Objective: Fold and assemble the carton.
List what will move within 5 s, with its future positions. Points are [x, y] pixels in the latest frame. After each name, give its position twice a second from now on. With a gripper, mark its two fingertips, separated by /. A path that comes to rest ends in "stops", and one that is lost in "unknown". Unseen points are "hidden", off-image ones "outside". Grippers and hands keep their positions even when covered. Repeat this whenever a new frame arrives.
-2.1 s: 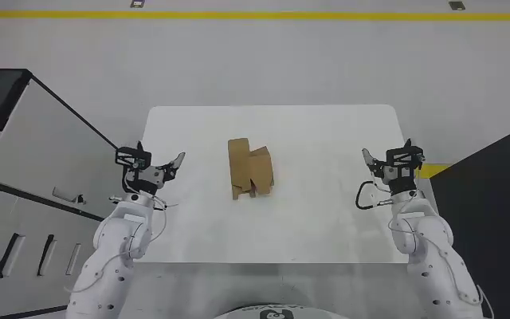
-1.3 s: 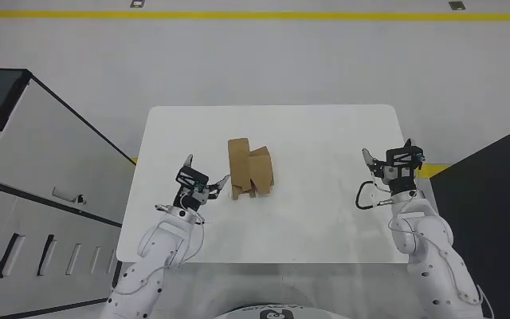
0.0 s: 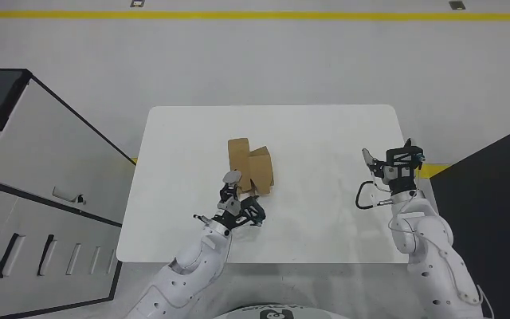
brown cardboard carton: [249, 168] [249, 168] [249, 168] [249, 168] [249, 166] [249, 166] [248, 165] [248, 164] [254, 167] [262, 167] [271, 171]
robot's left gripper: [234, 170]/[259, 199] [237, 173]/[258, 201] [231, 172]/[254, 198] [237, 171]/[256, 196] [242, 174]/[252, 188] [241, 176]/[250, 189] [239, 177]/[247, 188] [241, 180]/[241, 180] [245, 174]/[245, 174] [251, 169]/[251, 170] [259, 172]/[259, 172]
robot's right gripper: [359, 150]/[411, 142] [359, 150]/[411, 142] [359, 150]/[411, 142] [359, 150]/[411, 142] [359, 150]/[411, 142] [359, 150]/[411, 142] [359, 150]/[411, 142] [359, 150]/[411, 142] [359, 150]/[411, 142] [359, 150]/[411, 142] [352, 164]/[392, 135]

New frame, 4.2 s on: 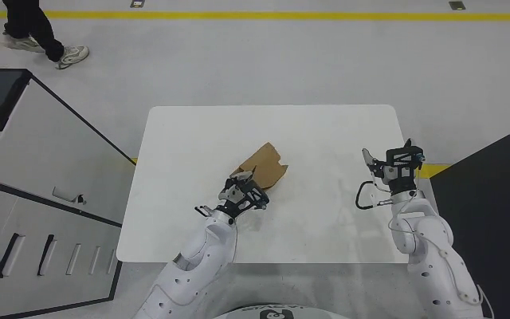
brown cardboard carton: [258, 170] [265, 166] [275, 174] [284, 183] [285, 187] [292, 191] [293, 191] [296, 195] [299, 197] [301, 198] [302, 201]
robot's left gripper: [249, 172]/[250, 172] [254, 168]/[254, 168] [261, 172]/[261, 172] [270, 179]/[270, 179] [269, 180]/[269, 181] [274, 184]/[274, 184] [274, 184]/[274, 184] [278, 187]/[278, 187] [281, 188]/[281, 189] [282, 189]/[283, 190] [277, 176]/[285, 203]
robot's right gripper: [359, 150]/[411, 142] [354, 152]/[404, 138] [351, 176]/[384, 139] [335, 192]/[355, 154] [334, 203]/[337, 168] [329, 202]/[320, 178] [323, 206]/[315, 189] [318, 204]/[312, 194] [314, 204]/[309, 196] [308, 203]/[308, 202] [308, 206]/[308, 205]

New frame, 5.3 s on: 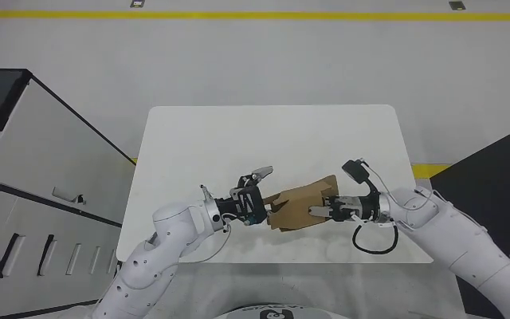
brown cardboard carton: [303, 205] [305, 205] [305, 204] [303, 208] [304, 207] [303, 201] [298, 199] [296, 195] [295, 192] [298, 185] [299, 180]
robot's left gripper: [269, 165]/[284, 217] [267, 162]/[284, 211] [274, 165]/[286, 198] [274, 162]/[287, 198] [260, 148]/[282, 199] [241, 142]/[270, 192] [228, 137]/[263, 187] [222, 137]/[258, 185] [208, 131]/[247, 180] [198, 136]/[233, 188] [200, 137]/[233, 190]
robot's right gripper: [308, 210]/[308, 210] [311, 209]/[310, 209] [311, 211]/[311, 211] [309, 218]/[309, 218] [310, 214]/[310, 214] [313, 208]/[313, 208] [308, 206]/[308, 206] [306, 200]/[306, 200] [308, 194]/[307, 195] [312, 183]/[312, 184] [310, 180]/[310, 181]

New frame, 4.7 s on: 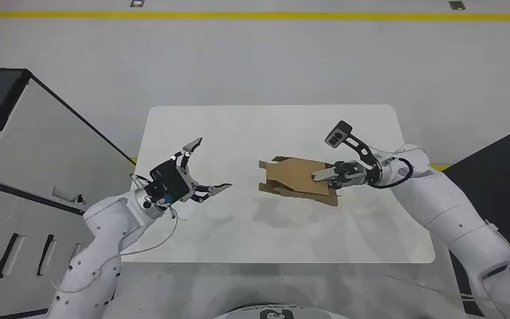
brown cardboard carton: [299, 180] [299, 180] [297, 179] [294, 172] [288, 173] [290, 170] [288, 168] [288, 167] [287, 165] [285, 163] [284, 162]
robot's left gripper: [200, 137]/[233, 190] [200, 137]/[233, 190] [200, 137]/[233, 190] [200, 137]/[233, 190] [199, 136]/[231, 190] [198, 134]/[230, 188] [233, 163]/[235, 167] [252, 170]/[252, 171] [260, 173]/[260, 174] [263, 177]/[263, 178] [267, 184]/[267, 185]
robot's right gripper: [310, 180]/[310, 181] [310, 180]/[310, 181] [309, 178]/[309, 179] [303, 171]/[303, 172] [299, 170]/[299, 171] [298, 167]/[298, 167] [297, 167]/[296, 168] [297, 166]/[297, 166] [295, 166]/[295, 167] [293, 162]/[293, 162] [292, 158]/[292, 159]

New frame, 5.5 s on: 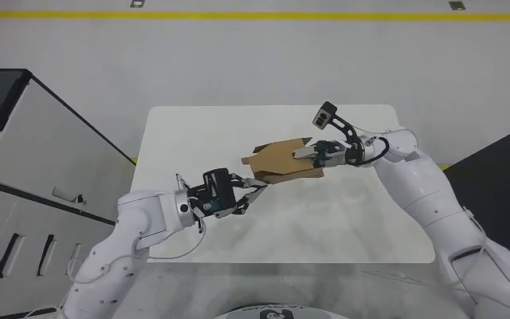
robot's left gripper: [269, 187]/[269, 188] [257, 176]/[257, 176] [263, 177]/[263, 178] [268, 184]/[269, 185] [276, 190]/[276, 191] [277, 189]/[277, 190] [282, 194]/[282, 194] [275, 184]/[275, 185] [252, 169]/[252, 170] [260, 179]/[260, 180] [267, 178]/[267, 178]
robot's right gripper: [292, 158]/[291, 158] [293, 160]/[293, 160] [292, 163]/[292, 163] [288, 159]/[287, 160] [284, 159]/[284, 159] [283, 157]/[283, 158] [281, 160]/[281, 160] [286, 161]/[286, 162] [302, 158]/[301, 158] [303, 158]/[303, 158] [300, 161]/[300, 161]

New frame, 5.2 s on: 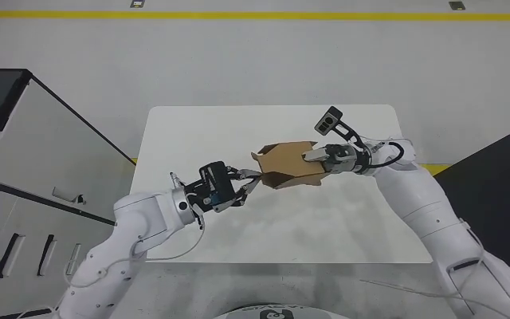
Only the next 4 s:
brown cardboard carton: [290, 164] [289, 169] [288, 172] [288, 173] [285, 175] [285, 179] [287, 184] [287, 188] [286, 190]
robot's left gripper: [265, 176]/[265, 177] [270, 181]/[270, 182] [274, 185]/[274, 186] [269, 180]/[269, 181] [262, 169]/[262, 170] [256, 164]/[256, 165] [254, 166]/[255, 166] [259, 172]/[259, 173] [259, 171]/[259, 172]
robot's right gripper: [301, 161]/[301, 161] [297, 165]/[297, 165] [293, 170]/[293, 170] [296, 168]/[295, 168] [296, 171]/[295, 171] [292, 183]/[292, 183] [295, 185]/[295, 185] [298, 183]/[298, 183] [293, 191]/[293, 191]

